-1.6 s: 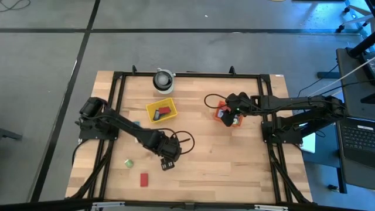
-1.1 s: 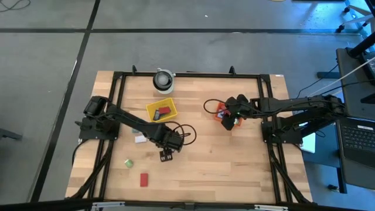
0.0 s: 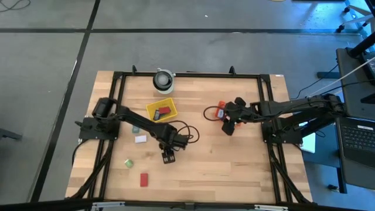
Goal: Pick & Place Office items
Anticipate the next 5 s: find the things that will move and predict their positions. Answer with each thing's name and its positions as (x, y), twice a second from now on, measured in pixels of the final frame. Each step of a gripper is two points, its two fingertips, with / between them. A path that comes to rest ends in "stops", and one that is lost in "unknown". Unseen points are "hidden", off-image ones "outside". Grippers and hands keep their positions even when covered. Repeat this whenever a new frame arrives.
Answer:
lavender rectangular sharpener: hidden hidden hidden (193, 144) (190, 150) (190, 153) (190, 153) (191, 152) (199, 140) (212, 119) (224, 106)
robot's left gripper: (166, 147)/(168, 155) (175, 155)/(176, 161) (192, 143)/(189, 148) (192, 146)/(188, 151) (190, 154)/(185, 158) (190, 155)/(185, 159) (189, 156)/(184, 159) (192, 150)/(186, 154) (190, 130)/(184, 137) (176, 111)/(174, 122) (162, 108)/(164, 118)
robot's right gripper: (220, 119)/(224, 112) (220, 132)/(221, 123) (211, 147)/(209, 136) (205, 151)/(202, 138) (196, 156)/(193, 142) (193, 158)/(189, 145) (192, 156)/(190, 150) (193, 157)/(191, 151) (199, 140)/(198, 135) (212, 115)/(212, 110) (224, 107)/(225, 103)

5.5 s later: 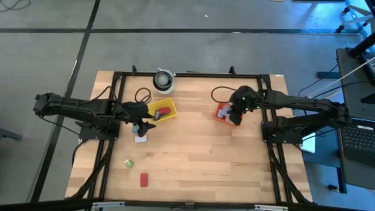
white eraser: (141, 139) (141, 139) (141, 139) hidden hidden hidden hidden hidden hidden (162, 108) (160, 109)
robot's left gripper: (154, 118)/(156, 126) (151, 122)/(153, 130) (144, 123)/(148, 131) (136, 127)/(139, 136) (142, 134)/(143, 143) (141, 134)/(142, 143) (141, 135)/(142, 143) (143, 137)/(144, 142) (157, 128)/(158, 133) (161, 107)/(162, 112) (160, 108)/(161, 112)
robot's right gripper: (228, 112)/(229, 108) (231, 116)/(233, 112) (228, 117)/(232, 110) (220, 112)/(222, 106) (218, 116)/(220, 109) (216, 122)/(216, 114) (216, 125)/(216, 117) (216, 125)/(216, 117) (216, 127)/(216, 119) (217, 130)/(216, 122) (217, 131)/(216, 122)

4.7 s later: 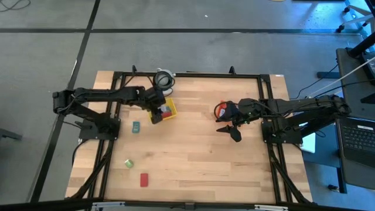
robot's left gripper: (161, 107)/(163, 112) (158, 109)/(159, 113) (158, 108)/(161, 115) (152, 103)/(158, 109) (134, 115)/(141, 120) (132, 122)/(140, 124) (130, 124)/(138, 127) (133, 126)/(141, 128) (133, 126)/(140, 128) (135, 126)/(140, 128) (137, 113)/(142, 115)
robot's right gripper: (217, 131)/(216, 122) (217, 131)/(216, 122) (217, 131)/(216, 122) (217, 131)/(216, 122) (218, 135)/(217, 126) (219, 139)/(218, 129) (221, 143)/(219, 133) stops

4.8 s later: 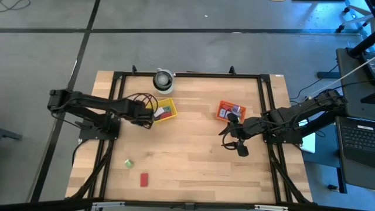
robot's left gripper: (137, 119)/(142, 121) (149, 104)/(153, 106) (158, 106)/(161, 109) (158, 111)/(162, 114) (158, 111)/(163, 116) (160, 110)/(166, 116) (150, 166)/(157, 171) (144, 180)/(152, 184) (140, 178)/(149, 179) stops
robot's right gripper: (222, 145)/(219, 135) (221, 145)/(219, 135) (221, 144)/(219, 134) (221, 144)/(219, 134) (221, 144)/(219, 134) (220, 144)/(219, 134) (220, 143)/(219, 133) (218, 145)/(217, 135) (217, 148)/(216, 138) (218, 150)/(217, 140) (220, 155)/(218, 144)

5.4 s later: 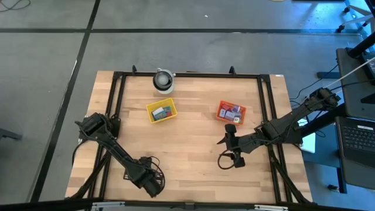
robot's left gripper: (142, 177)/(149, 178) (149, 174)/(155, 175) (155, 135)/(160, 138) (149, 101)/(154, 104) (150, 105)/(154, 108) (153, 106)/(156, 110) (156, 110)/(159, 114) (157, 106)/(161, 112) (136, 127)/(139, 135) (126, 143)/(125, 153) (132, 155)/(128, 164)
robot's right gripper: (220, 155)/(218, 144) (220, 154)/(218, 144) (220, 154)/(218, 144) (218, 152)/(217, 142) (217, 151)/(216, 141) (213, 145)/(212, 135) stops

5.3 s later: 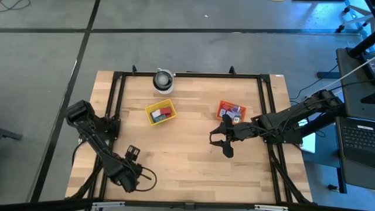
green pencil sharpener: hidden hidden hidden hidden hidden (171, 144) (180, 131) (181, 133) (181, 133) (181, 135) (180, 137)
robot's left gripper: (132, 159)/(127, 167) (131, 158)/(126, 166) (132, 161)/(129, 167) (130, 161)/(127, 165) (138, 160)/(136, 165) (174, 139)/(175, 145) (181, 129)/(181, 134) (182, 130)/(181, 135) (183, 129)/(182, 134) (183, 131)/(181, 136) (182, 133)/(181, 137)
robot's right gripper: (210, 143)/(211, 134) (210, 143)/(210, 134) (210, 143)/(210, 133) (210, 144)/(210, 135) (208, 145)/(208, 135) (192, 142)/(193, 132) (185, 141)/(187, 126) (183, 138)/(185, 123) (178, 141)/(179, 127) (177, 138)/(180, 124) (178, 141)/(180, 128)

